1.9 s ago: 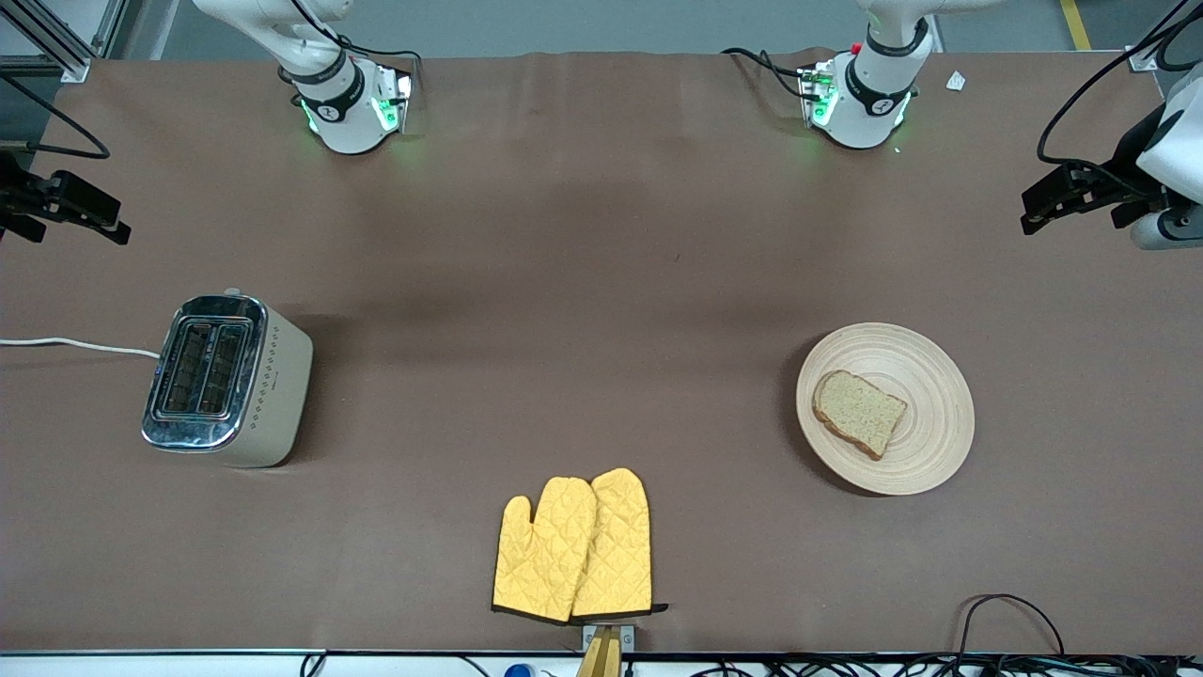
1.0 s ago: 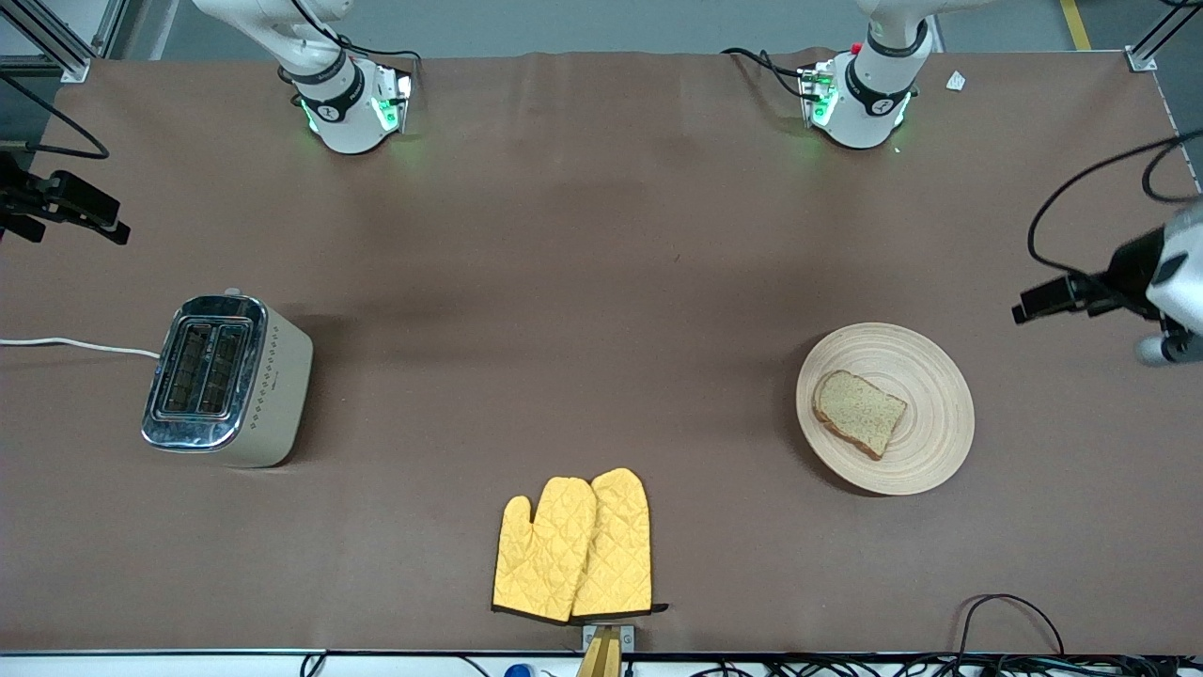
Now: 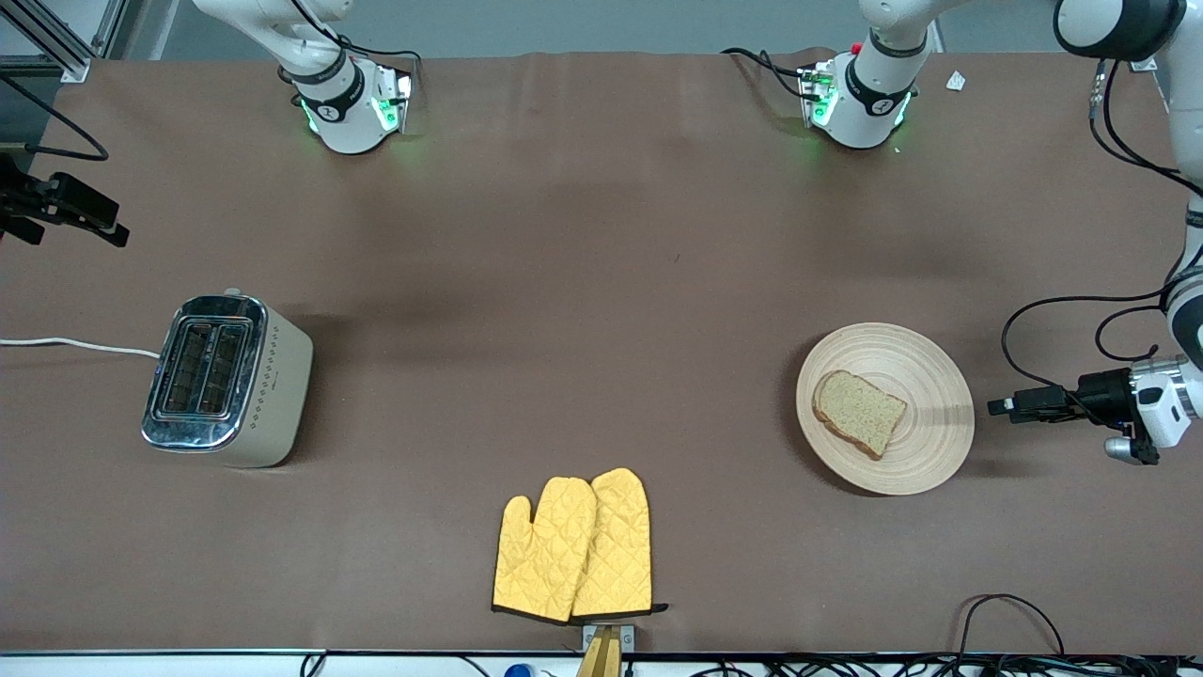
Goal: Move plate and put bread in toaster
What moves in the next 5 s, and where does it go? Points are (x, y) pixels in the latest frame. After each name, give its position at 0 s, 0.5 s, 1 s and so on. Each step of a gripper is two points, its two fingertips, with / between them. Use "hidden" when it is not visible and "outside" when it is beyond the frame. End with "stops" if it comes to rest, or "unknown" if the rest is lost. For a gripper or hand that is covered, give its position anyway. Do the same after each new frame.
round wooden plate: (885, 408) (885, 408) (884, 408) (858, 402) (833, 397) (723, 383) (607, 366) (551, 362) (537, 359) stops
slice of bread: (859, 414) (859, 414) (857, 413) (832, 404) (806, 395) (697, 379) (585, 363) (529, 361) (516, 361) stops
robot's left gripper: (990, 410)/(1010, 418) (970, 413)/(983, 423) (954, 415)/(960, 421) (951, 412)/(952, 413) (905, 417)/(906, 419) (790, 412)/(790, 415) (675, 394)/(676, 396) (613, 381)/(615, 383) (598, 380)/(610, 385) (671, 424)/(701, 431) (780, 448)/(816, 456)
robot's right gripper: (44, 238)/(123, 240) (44, 238)/(123, 240) (45, 238)/(123, 240) (45, 238)/(123, 240) (45, 238)/(123, 240) (45, 238)/(123, 240) (45, 238)/(123, 240) (45, 238)/(123, 240) (45, 238)/(124, 240) (76, 255)/(153, 252) (288, 339)/(349, 340)

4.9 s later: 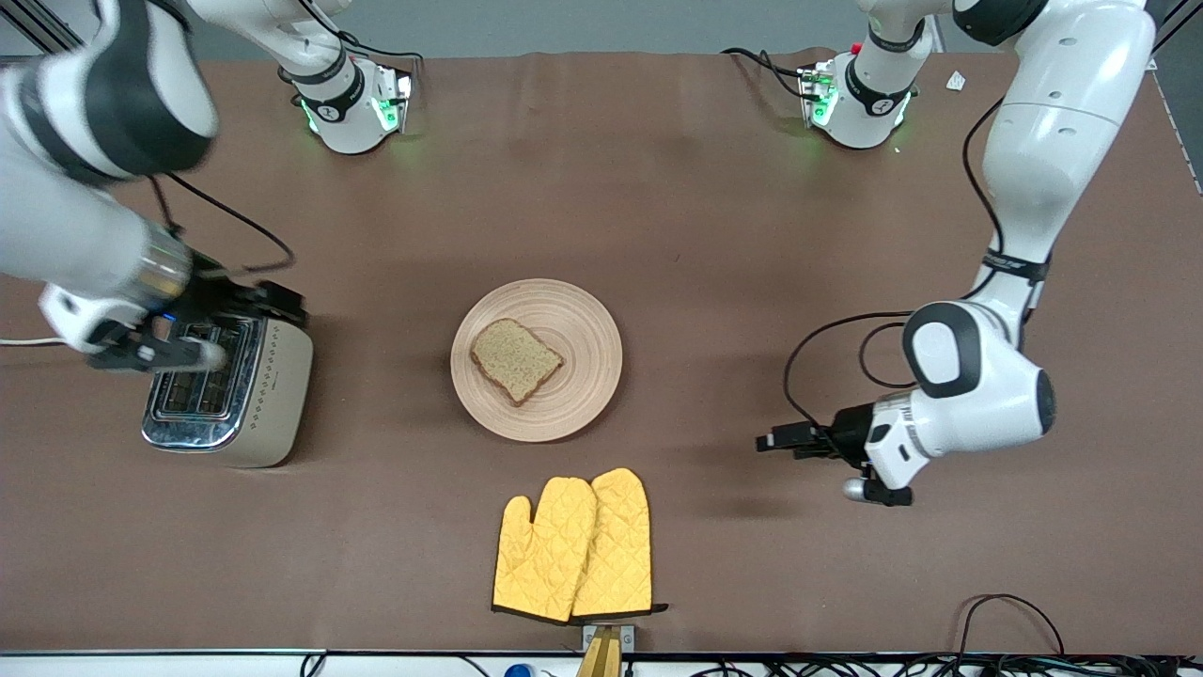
slice of bread: (515, 361) (515, 361) (515, 361) (515, 361) (516, 362) (487, 363) (394, 358) (265, 350) hidden (160, 340) (175, 344)
robot's left gripper: (759, 445)/(794, 453) (834, 444)/(885, 447) (920, 394)/(989, 398) (1019, 311)/(1103, 307) (1027, 247)/(1110, 241) (1007, 235)/(1087, 231) (1000, 234)/(1081, 230) stops
robot's right gripper: (245, 326)/(308, 323) (404, 366)/(458, 373) (444, 356)/(486, 367) (464, 348)/(496, 357) (479, 352)/(485, 354) (475, 352)/(478, 352) (345, 339)/(349, 340) (208, 343)/(213, 343) (114, 345)/(119, 344) (115, 347)/(119, 346) (141, 353)/(144, 352)

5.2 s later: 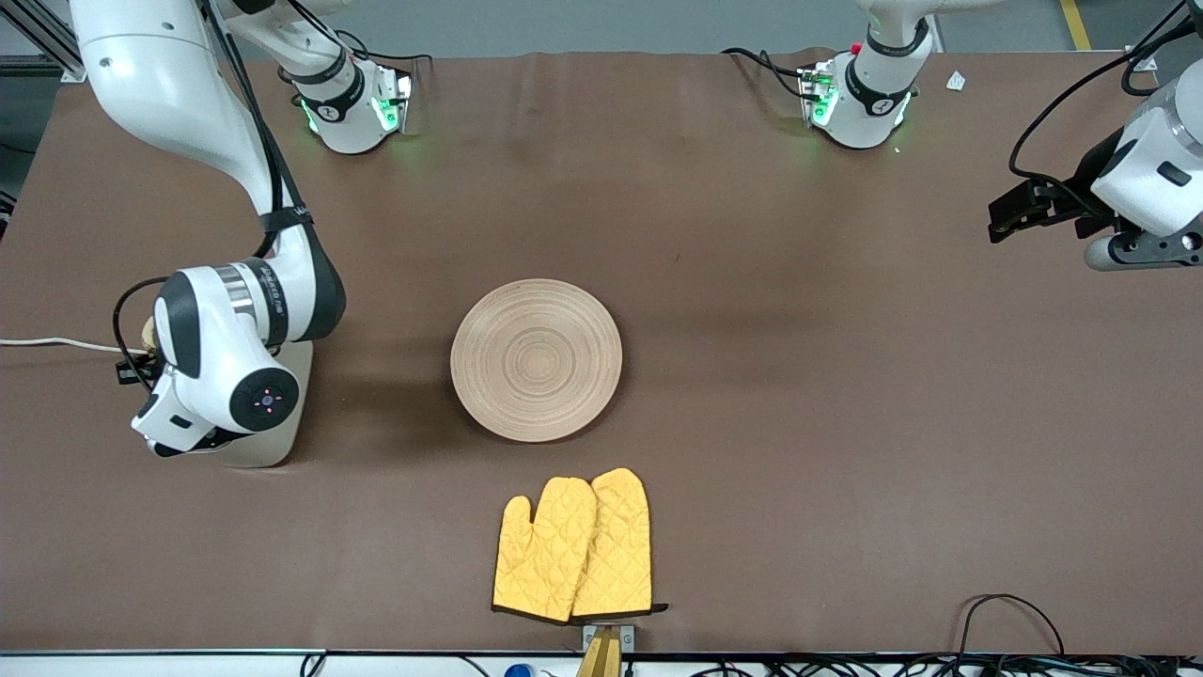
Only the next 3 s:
slice of bread: (184, 346) hidden hidden (199, 355) (211, 374) stops
robot's right gripper: (152, 355)/(155, 355) (153, 357)/(175, 355) (148, 358)/(222, 355) (111, 328)/(181, 334) (60, 298)/(130, 305) (52, 245)/(123, 252) (20, 228)/(94, 240)

